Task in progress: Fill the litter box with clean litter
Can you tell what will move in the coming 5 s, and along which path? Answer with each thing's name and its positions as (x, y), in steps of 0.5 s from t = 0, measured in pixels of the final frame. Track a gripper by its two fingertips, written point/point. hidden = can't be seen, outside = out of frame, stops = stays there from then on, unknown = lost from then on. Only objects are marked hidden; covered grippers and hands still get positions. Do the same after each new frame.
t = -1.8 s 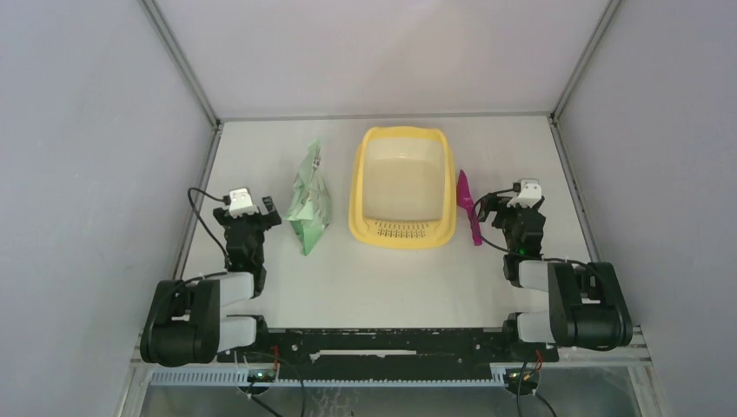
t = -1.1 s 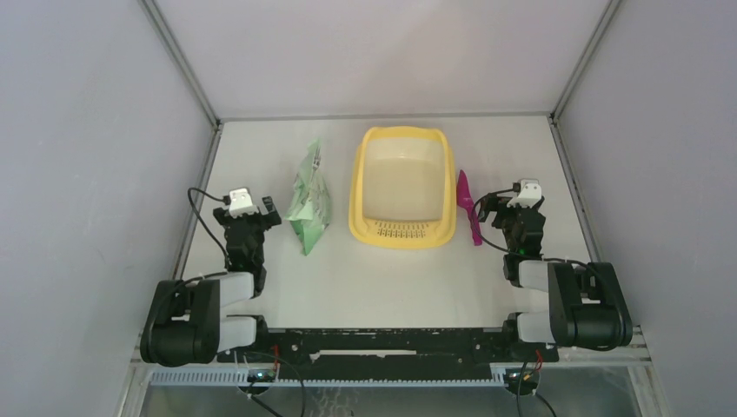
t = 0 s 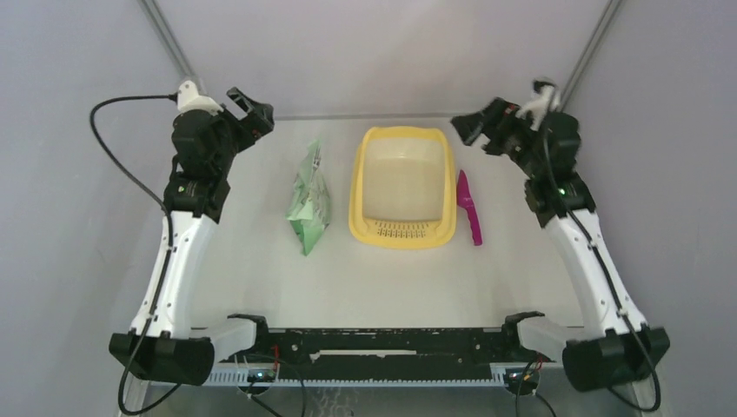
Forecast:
pale bag sealing clip: (312, 181) (312, 181) (312, 181) (313, 182) (320, 180) (327, 174) (396, 159) (479, 188) (491, 211) (499, 215) (508, 217)
robot's left gripper: (241, 125)/(270, 107) (250, 199)/(278, 181) (251, 211)/(274, 195) (274, 209)/(287, 201) (287, 212)/(301, 205) (286, 211)/(299, 204) (277, 214)/(299, 204) (275, 198)/(304, 184) (279, 202)/(308, 188) (279, 203)/(308, 189) (258, 205)/(287, 188)
robot's right gripper: (453, 120)/(479, 126) (360, 116)/(379, 120) (311, 162)/(332, 167) (312, 159)/(332, 165) (320, 164)/(329, 167) (332, 171)/(332, 171) (386, 153)/(386, 153) (490, 189)/(490, 189) (499, 211)/(499, 211) (501, 207)/(518, 219) (444, 174)/(465, 178)

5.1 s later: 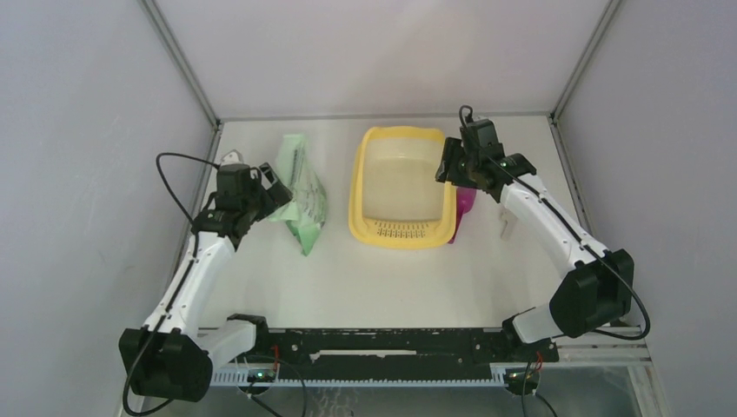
green litter bag: (303, 194) (304, 194) (305, 193) (300, 199) (285, 224) (292, 239) (304, 240) (301, 248) (301, 255) (309, 253) (310, 242)
robot's left gripper: (261, 210)/(288, 192) (273, 212)/(295, 196) (290, 193)/(290, 193) (282, 189)/(282, 189) (263, 211)/(263, 211) (277, 215)/(277, 215) (292, 218)/(292, 218) (282, 224)/(282, 224) (287, 232)/(287, 232) (300, 226)/(300, 226) (278, 209)/(278, 209)
robot's right gripper: (439, 175)/(459, 179) (430, 186)/(450, 189) (425, 189)/(445, 191) (401, 188)/(420, 186) (383, 197)/(396, 189) (344, 188)/(349, 175) (339, 195)/(340, 171) (326, 208)/(326, 178) (317, 210)/(312, 177) (316, 231)/(310, 212) (313, 221)/(313, 221)

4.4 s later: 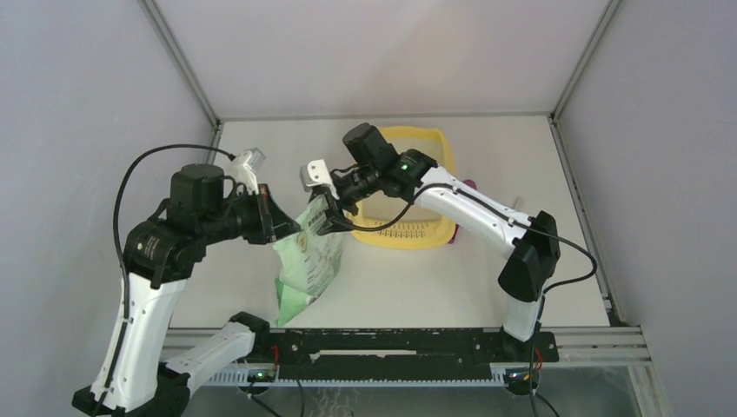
green litter bag: (309, 255) (310, 243) (311, 231) (312, 223) stops
robot's left gripper: (299, 226)/(299, 226) (280, 213)/(280, 213) (213, 195)/(241, 178) (235, 207)/(250, 198) (243, 200)/(245, 198) (239, 202)/(250, 195) stops
robot's right gripper: (318, 234)/(309, 207) (314, 223)/(314, 223) (307, 216)/(307, 216) (320, 205)/(322, 202) (341, 205)/(341, 205) (337, 219)/(337, 219) (336, 211)/(336, 211) (328, 210)/(328, 210) (327, 216)/(327, 216) (326, 227)/(327, 225) (316, 234)/(322, 230)

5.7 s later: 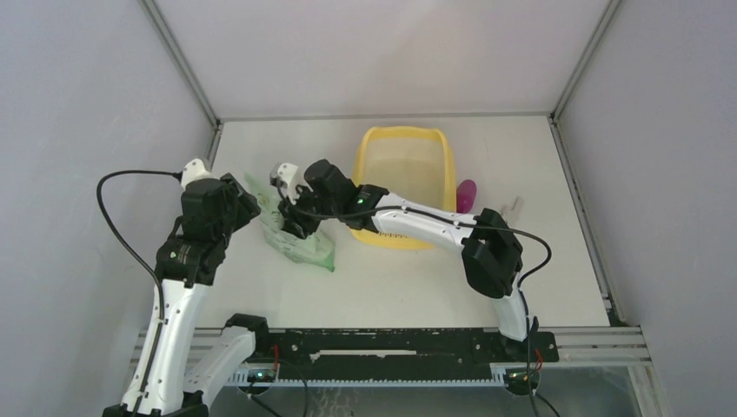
green litter bag: (289, 228) (280, 241) (280, 229) (291, 224) (291, 223) (293, 222) (294, 221) (290, 226) (305, 241) (306, 235) (304, 234)
robot's left gripper: (235, 209)/(252, 198) (213, 217)/(235, 201) (211, 219)/(234, 204) (212, 219)/(235, 204) (213, 219)/(235, 203) (214, 219)/(237, 203) (215, 219)/(238, 203) (213, 221)/(236, 206) (214, 224)/(237, 209) (237, 232)/(258, 220) (243, 231)/(267, 216)
robot's right gripper: (282, 233)/(287, 224) (288, 290)/(288, 278) (298, 262)/(300, 247) (313, 221)/(322, 209) (312, 219)/(322, 209) (306, 216)/(306, 216) (314, 188)/(314, 188) (308, 210)/(308, 210) (320, 248)/(320, 248) (316, 207)/(316, 207) (313, 211)/(313, 211)

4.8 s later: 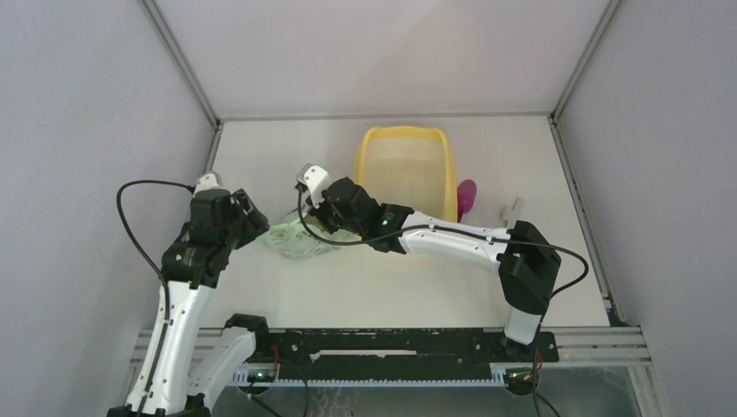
green litter bag: (304, 234) (305, 235) (306, 240) (308, 243) (310, 242) (312, 246) (313, 253) (315, 259) (317, 262) stops
robot's left gripper: (242, 231)/(264, 218) (256, 232)/(279, 217) (277, 230)/(277, 230) (274, 235)/(274, 234) (274, 240)/(275, 239) (275, 240)/(275, 240) (276, 246)/(277, 245) (276, 254)/(276, 253) (276, 250)/(276, 250) (285, 249)/(285, 248) (271, 252)/(285, 243)
robot's right gripper: (314, 211)/(314, 211) (313, 212)/(313, 212) (311, 218)/(312, 217) (332, 228)/(338, 217) (327, 277)/(332, 265) (325, 277)/(329, 267) (330, 283)/(330, 283) (328, 312)/(328, 312) (341, 288)/(344, 278) (441, 191)/(458, 191) (466, 209)/(480, 215)

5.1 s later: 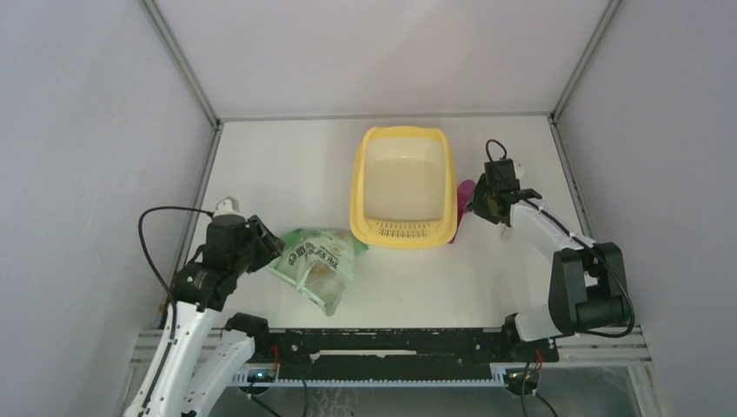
magenta scoop: (462, 207) (461, 207) (459, 208) (462, 205) (468, 195) (428, 184) (378, 255) (371, 263) (354, 263) (344, 261) (347, 260)
robot's left gripper: (268, 252)/(283, 243) (260, 253)/(278, 241) (259, 255)/(277, 243) (258, 256)/(277, 244) (249, 243)/(279, 228) (284, 212)/(306, 210) (298, 204)/(309, 217) (292, 219)/(305, 236) (302, 223)/(309, 241) (313, 230)/(317, 241) (320, 238)/(320, 238)
robot's right gripper: (468, 208)/(481, 214) (459, 212)/(471, 218) (454, 210)/(467, 217) (453, 212)/(465, 217) (464, 211)/(467, 212) (432, 184)/(434, 183) (383, 276)/(382, 274) (381, 278)/(379, 276) (363, 277)/(361, 276) (353, 275)/(352, 275) (358, 273)/(354, 273)

